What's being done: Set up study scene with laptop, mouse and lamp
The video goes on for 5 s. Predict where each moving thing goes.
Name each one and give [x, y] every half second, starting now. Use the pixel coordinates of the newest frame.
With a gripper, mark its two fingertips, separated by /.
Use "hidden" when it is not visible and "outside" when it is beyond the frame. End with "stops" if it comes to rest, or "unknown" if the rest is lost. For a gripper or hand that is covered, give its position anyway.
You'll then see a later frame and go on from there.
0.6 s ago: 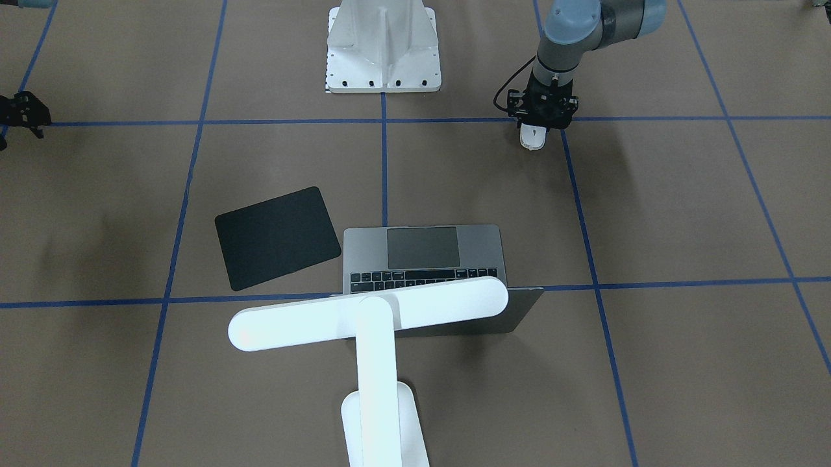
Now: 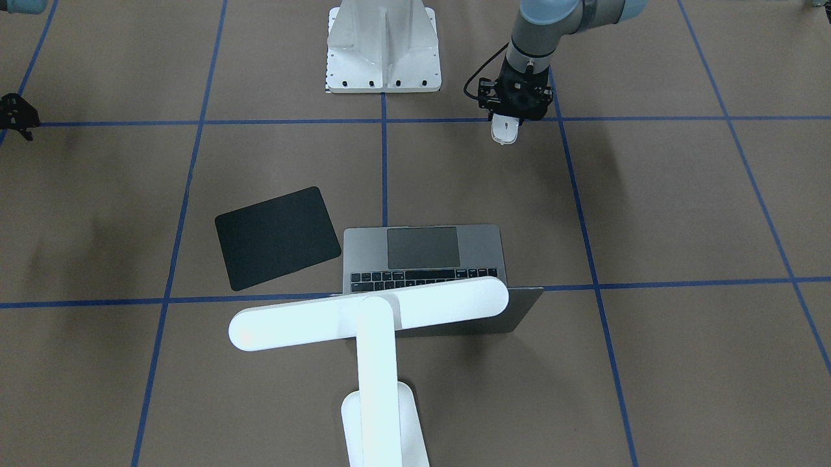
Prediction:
white computer mouse: [505, 126] [458, 129] [411, 133] [357, 154] [305, 181] [303, 196] [300, 211] [302, 218] stops
robot's left gripper: [517, 124]/[491, 120] [481, 120]/[452, 117] [430, 127]/[400, 125] [373, 141]/[341, 140] [321, 179]/[288, 181] [308, 209]/[276, 213] [317, 217]/[286, 221] [317, 212]/[288, 216] [322, 208]/[278, 213] [374, 168]/[324, 170] [473, 143]/[421, 142]
robot's right gripper: [25, 135]/outside outside outside outside outside outside outside outside outside outside outside

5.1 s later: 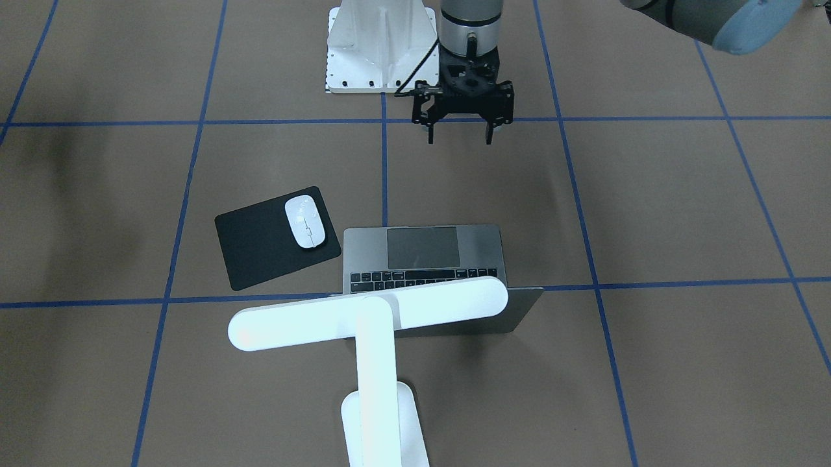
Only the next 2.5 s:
robot's left gripper: [486, 143]/[434, 142] [606, 157]/[551, 155] [714, 164]/[654, 161] [810, 164]/[747, 158] outside/[829, 179] outside

